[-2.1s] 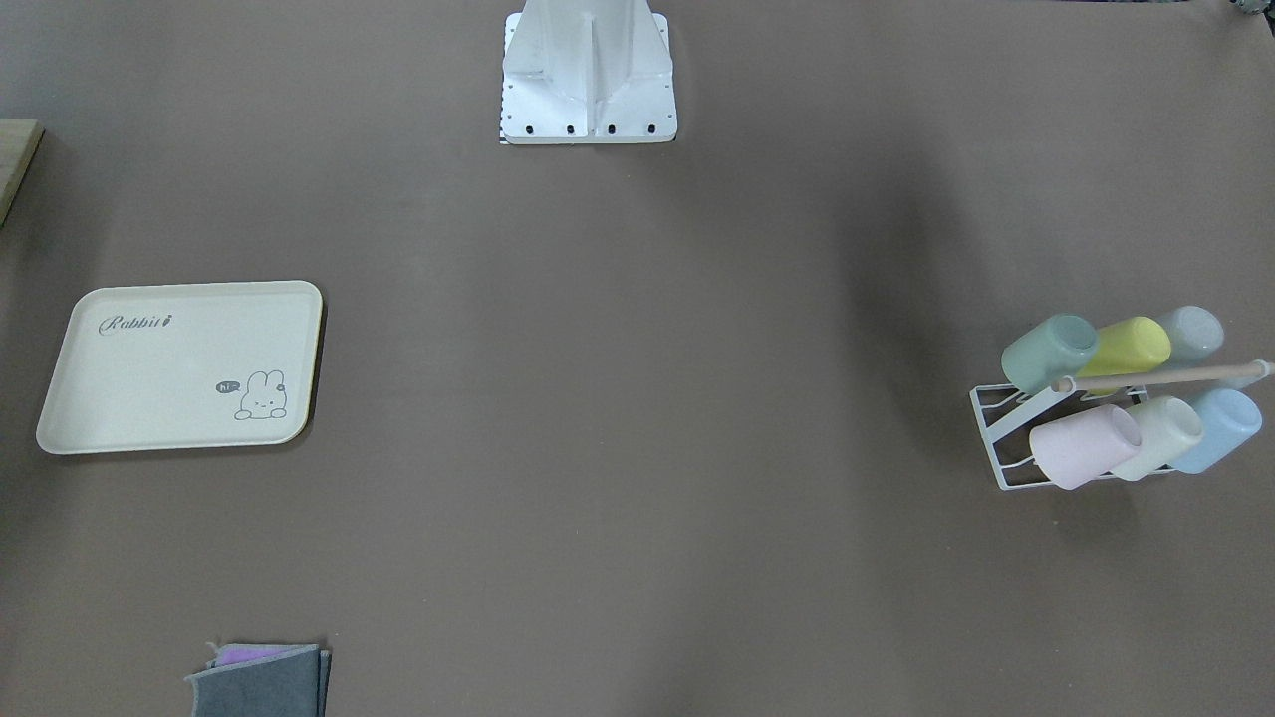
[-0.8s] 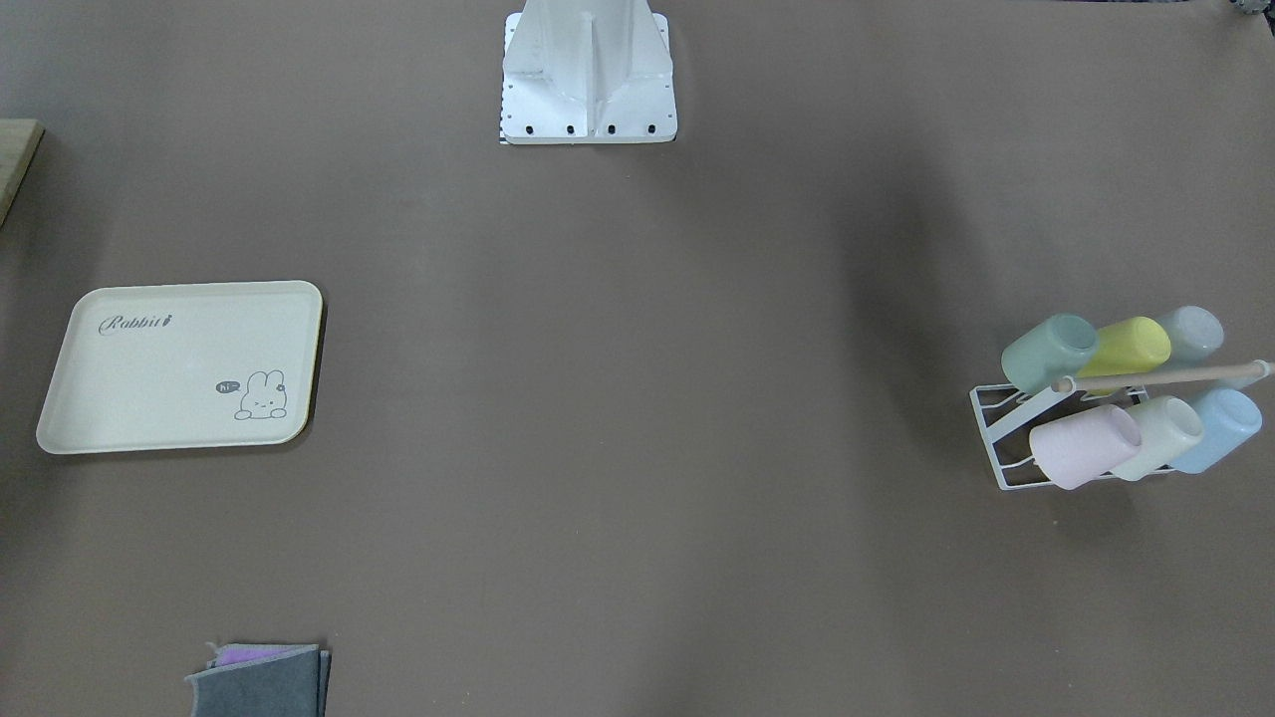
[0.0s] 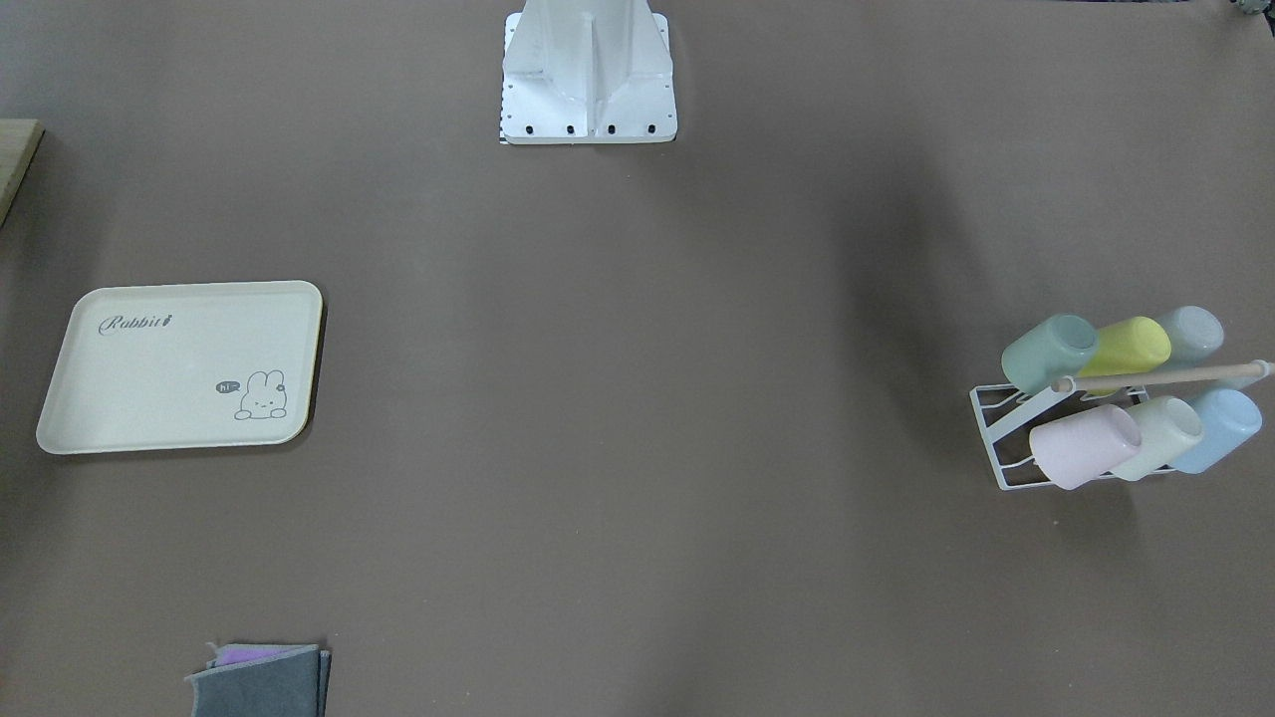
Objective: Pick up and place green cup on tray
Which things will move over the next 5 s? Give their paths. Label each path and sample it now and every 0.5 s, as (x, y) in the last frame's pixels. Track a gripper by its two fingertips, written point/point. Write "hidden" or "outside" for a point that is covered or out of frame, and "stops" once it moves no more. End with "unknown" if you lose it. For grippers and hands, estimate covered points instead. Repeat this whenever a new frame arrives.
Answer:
robot's left gripper: outside outside outside/(1257, 246) outside/(1202, 223) (1250, 234)/(1155, 205) (1199, 234)/(1114, 201) (1185, 256)/(1116, 218) (1189, 282)/(1147, 241) (1129, 311)/(1124, 266) (1046, 330)/(1066, 283) (1017, 339)/(1048, 291)
robot's right gripper: outside outside outside outside outside outside outside (26, 371)/outside (50, 381)/outside (76, 374)/(14, 372) (76, 368)/(31, 366)

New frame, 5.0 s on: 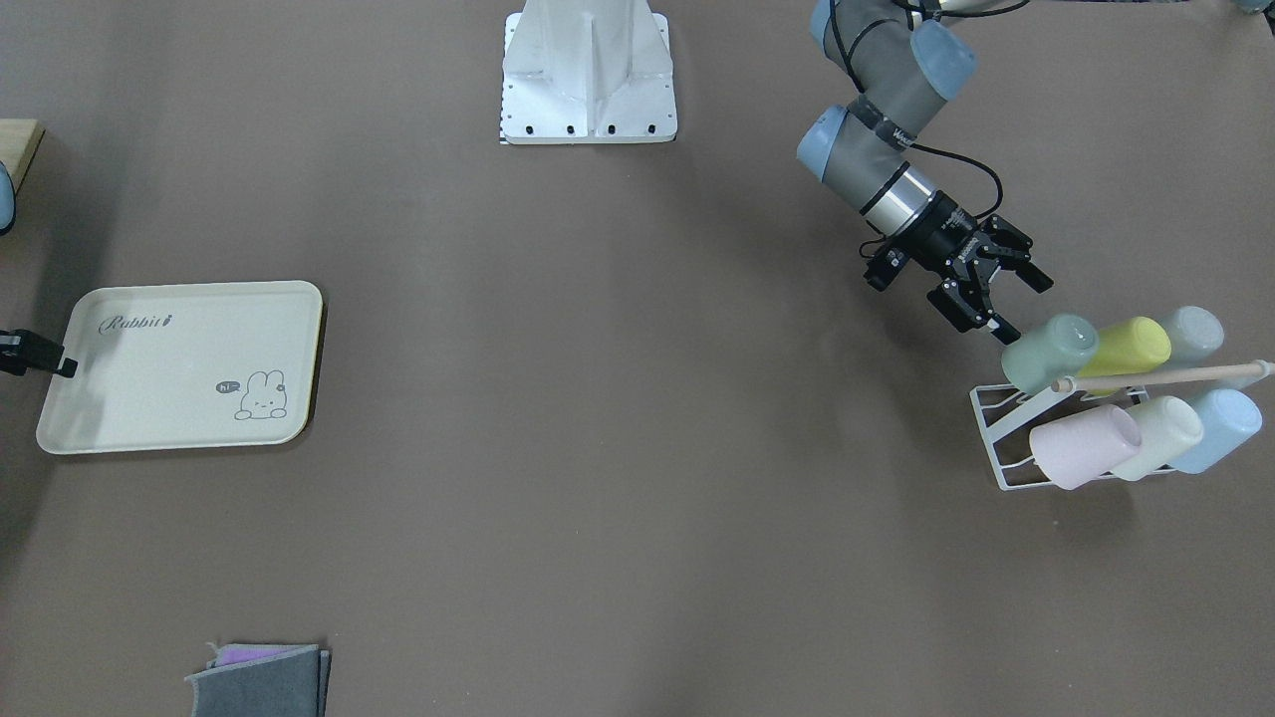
cream rabbit tray: (181, 366) (181, 366) (184, 373) (223, 374) (369, 348) (516, 321) (563, 310) (578, 304) (594, 298) stops
green cup: (1048, 353) (1048, 353) (1048, 353) (1048, 353) (1048, 353) (1048, 353) (1050, 352) (1054, 350) (1057, 349) (1070, 340) (1085, 316)
robot's left gripper: (1017, 339)/(1048, 291) (1018, 349)/(1053, 300) (1019, 359)/(1055, 311) (1019, 368)/(1055, 320) (1024, 376)/(1058, 328) (1026, 381)/(1061, 333) (1024, 385)/(1059, 338) (1034, 383)/(1060, 348) (1039, 382)/(1062, 349) (1048, 373)/(1071, 340) (1074, 344)/(1097, 309)
robot's right gripper: (76, 368)/(29, 367) (81, 367)/(41, 366) (72, 368)/(60, 368) (83, 367)/(79, 368) (165, 355)/(162, 356) (379, 327)/(376, 328) (476, 302)/(472, 303) (481, 301)/(478, 302) (486, 299)/(482, 299) (479, 308)/(459, 313) (379, 350)/(318, 358)

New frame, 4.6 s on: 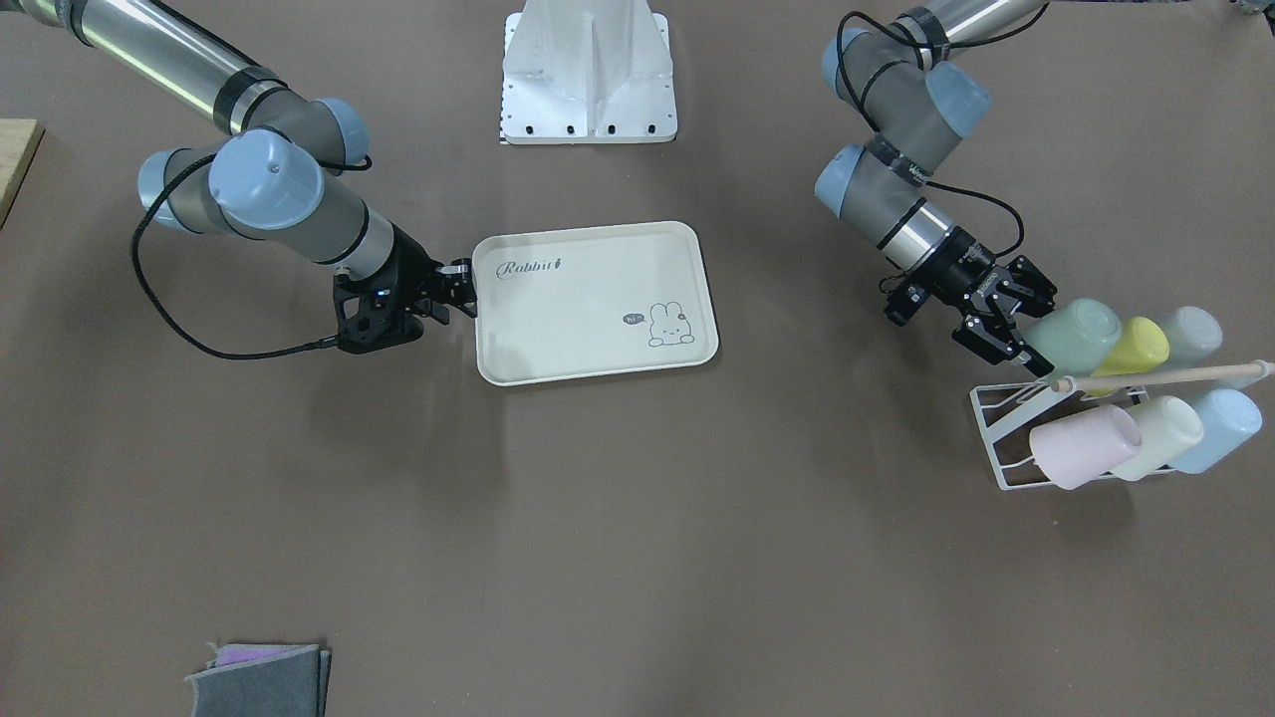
green cup: (1072, 339) (1086, 313) (1067, 299) (983, 304) (898, 311) (812, 317) (725, 313) (652, 298) (600, 283) (588, 279) (588, 279)
robot's left gripper: (1050, 371)/(1073, 338) (1077, 341)/(1101, 306) (1048, 331)/(1071, 298) (950, 331)/(971, 310) (884, 335)/(893, 326) (793, 331)/(791, 324) (709, 322)/(697, 310) (633, 300)/(615, 273) (595, 297)/(577, 262) stops
robot's right gripper: (474, 311)/(450, 317) (361, 354)/(295, 363) (92, 373)/(12, 378) outside outside outside outside outside outside outside outside

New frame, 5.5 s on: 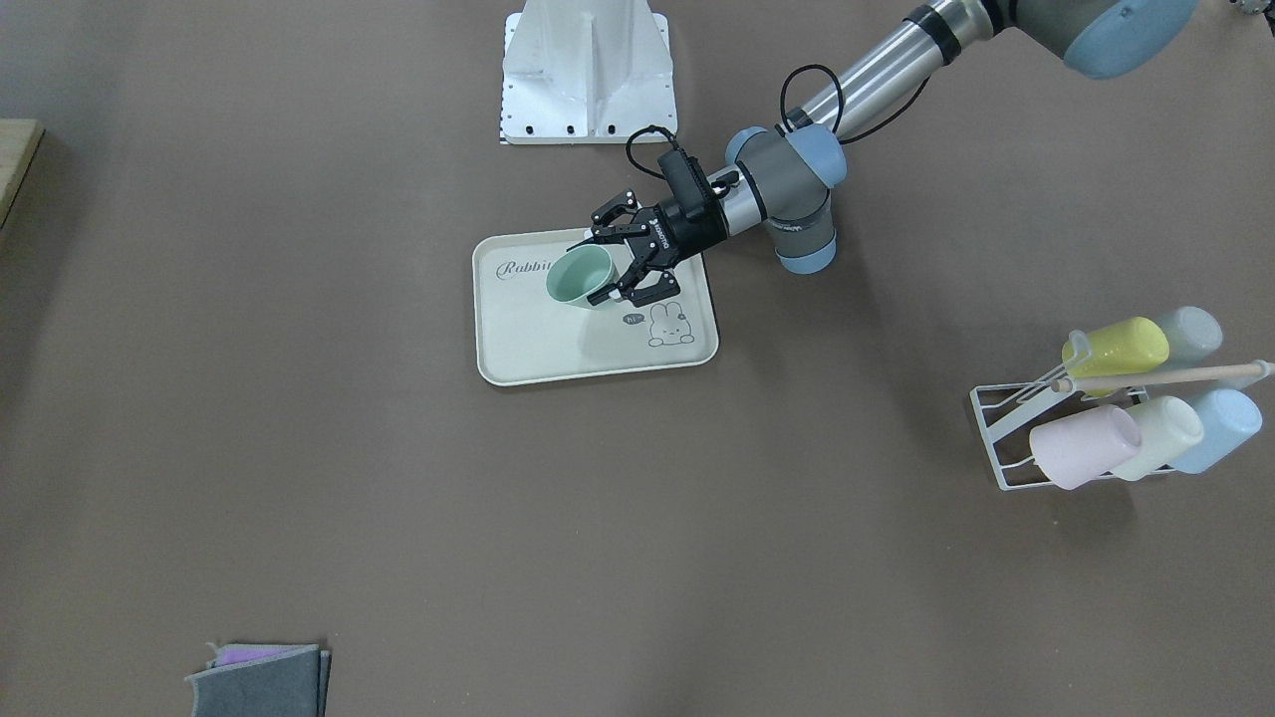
robot's left gripper: (587, 296)/(570, 256) (588, 300)/(571, 260) (597, 307)/(574, 255) (606, 309)/(580, 252) (592, 300)/(563, 243) (622, 340)/(581, 288) (725, 402)/(668, 360) (823, 428)/(757, 396) (867, 436)/(804, 405) (884, 452)/(830, 412) (968, 463)/(895, 417)

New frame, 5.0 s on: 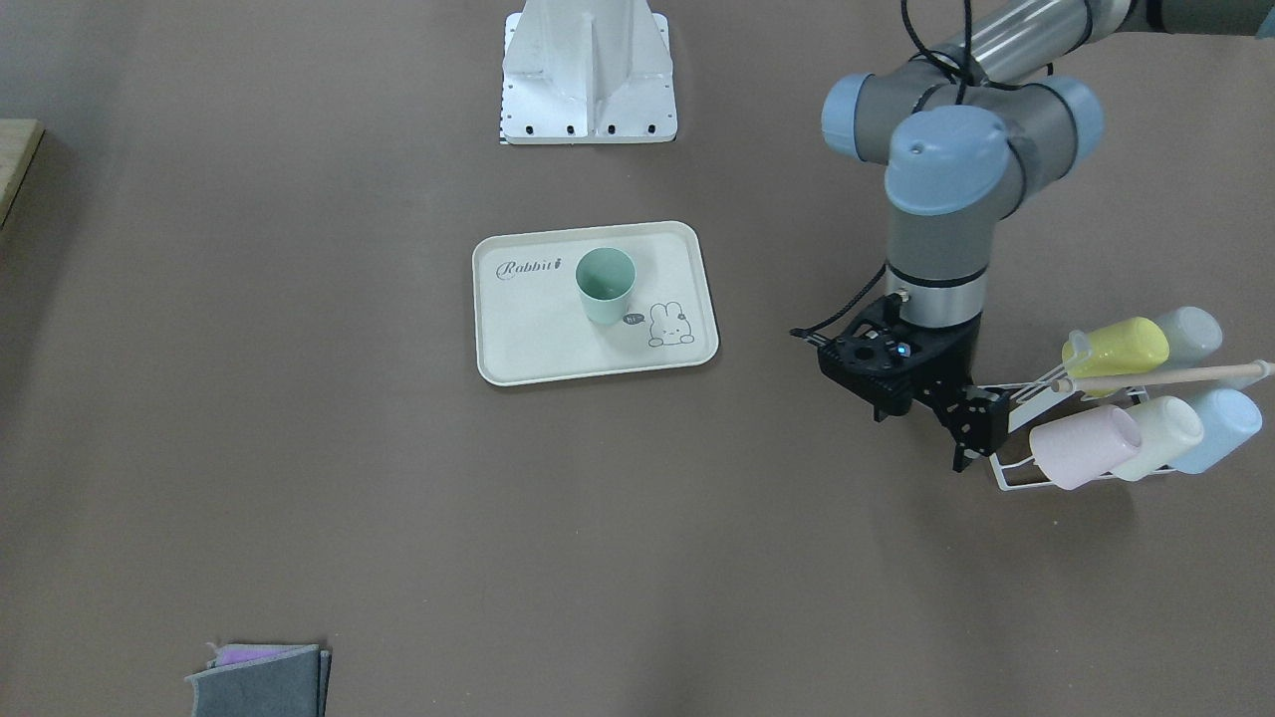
robot's left gripper: (957, 463)/(886, 417) (1156, 438)/(1059, 393) outside/(1207, 333) outside/(1240, 283) outside outside stops

